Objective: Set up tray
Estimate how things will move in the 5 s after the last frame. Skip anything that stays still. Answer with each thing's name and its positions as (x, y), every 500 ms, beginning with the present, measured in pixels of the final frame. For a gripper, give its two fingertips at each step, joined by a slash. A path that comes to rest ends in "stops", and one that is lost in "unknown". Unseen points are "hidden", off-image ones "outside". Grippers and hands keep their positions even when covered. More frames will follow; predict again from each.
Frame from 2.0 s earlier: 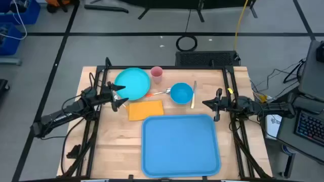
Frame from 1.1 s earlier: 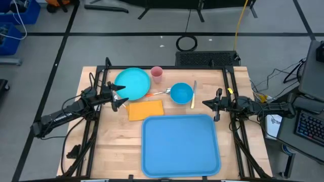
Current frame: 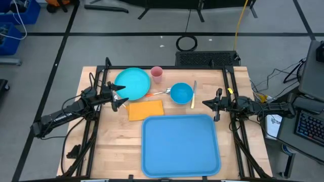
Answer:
robot's left gripper: (126, 87)/(129, 98) (126, 87)/(129, 98) (126, 87)/(129, 98) (126, 86)/(129, 97) (126, 86)/(128, 97) (122, 80)/(127, 91) (124, 84)/(127, 92) (126, 89)/(129, 96) stops
robot's right gripper: (202, 102)/(202, 102) (203, 101)/(203, 101) (209, 95)/(209, 95) (207, 91)/(207, 91) (196, 101)/(196, 101) (191, 106)/(191, 106) (176, 107)/(177, 102) (168, 93)/(168, 87) (159, 83)/(159, 78) (157, 80)/(157, 74) (159, 78)/(159, 72)

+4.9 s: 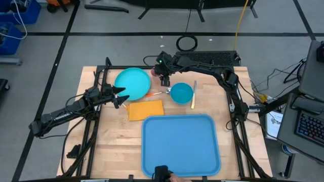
pink cup: (157, 74) (157, 74) (157, 74) (158, 74) hidden hidden hidden (193, 106) (201, 118) (204, 122) (206, 122)
robot's right gripper: (159, 78)/(159, 72) (158, 79)/(158, 73) (158, 78)/(158, 76) (158, 75)/(158, 75) (162, 77)/(162, 77) (169, 91)/(169, 91) (178, 104)/(178, 104) (192, 113)/(192, 113) (200, 122)/(200, 122) (202, 125)/(202, 125) (205, 125)/(205, 125)

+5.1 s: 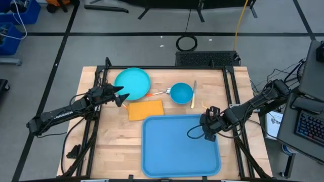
robot's left gripper: (124, 87)/(130, 94) (124, 87)/(130, 94) (124, 87)/(130, 94) (124, 87)/(130, 94) (124, 87)/(130, 94) (124, 87)/(130, 94) (124, 87)/(130, 94) (125, 87)/(130, 94) (129, 92)/(131, 99) (131, 97)/(132, 107) (128, 98)/(132, 110)
robot's right gripper: (205, 125)/(205, 125) (205, 127)/(205, 126) (204, 127)/(205, 124) (204, 128)/(205, 123) (204, 126)/(205, 120) (191, 128)/(190, 121) (169, 125)/(169, 118) (160, 121)/(160, 115) stops

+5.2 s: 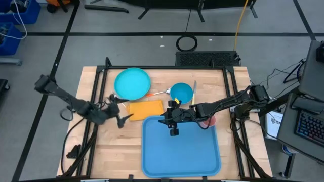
folded orange napkin: (145, 110) (145, 110) (145, 110) (145, 110) (146, 109) (147, 108) (146, 109) (143, 109) (142, 114) (143, 124) (145, 129)
robot's left gripper: (130, 101)/(134, 114) (129, 107)/(134, 119) (132, 114)/(135, 126) (133, 110)/(136, 121) (135, 113)/(136, 119) (135, 111)/(137, 116) (137, 115)/(137, 116) (136, 114)/(136, 114) (139, 119)/(139, 119) (142, 127)/(142, 127) (148, 134)/(148, 134)

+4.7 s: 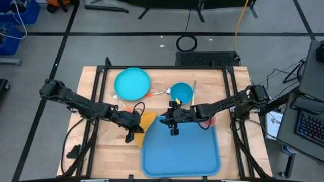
folded orange napkin: (143, 128) (147, 131) (150, 134) (155, 137) (158, 140) (159, 141) stops
robot's left gripper: (145, 132)/(145, 132) (151, 135)/(151, 135) (155, 139)/(155, 139) (159, 142)/(159, 142) (158, 145)/(157, 147) (160, 144)/(159, 147) (156, 129)/(154, 134) (145, 118)/(145, 122) stops
robot's right gripper: (161, 122)/(161, 116) (161, 121)/(161, 115) (161, 120)/(161, 114) (161, 120)/(161, 113) (161, 120)/(161, 113) (164, 130)/(163, 124) (163, 136)/(162, 134) (160, 136)/(160, 136) (159, 132)/(159, 132) (161, 133)/(161, 133) (161, 137)/(161, 137)

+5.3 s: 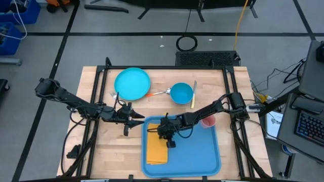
robot's left gripper: (145, 117)/(145, 122) (145, 117)/(145, 122) (145, 117)/(145, 121) (145, 117)/(145, 121) (145, 117)/(145, 122) (145, 117)/(145, 122) (145, 116)/(145, 121) (144, 114)/(144, 118) (138, 104)/(140, 107) (139, 98)/(141, 102) (137, 94)/(139, 98)
robot's right gripper: (160, 139)/(160, 139) (160, 140)/(160, 140) (157, 140)/(157, 140) (155, 140)/(155, 140) (155, 142)/(155, 141) (154, 142)/(153, 138) (153, 134)/(152, 130) (153, 130)/(152, 126) (155, 132)/(154, 128) (157, 130)/(156, 125) (157, 130)/(156, 125)

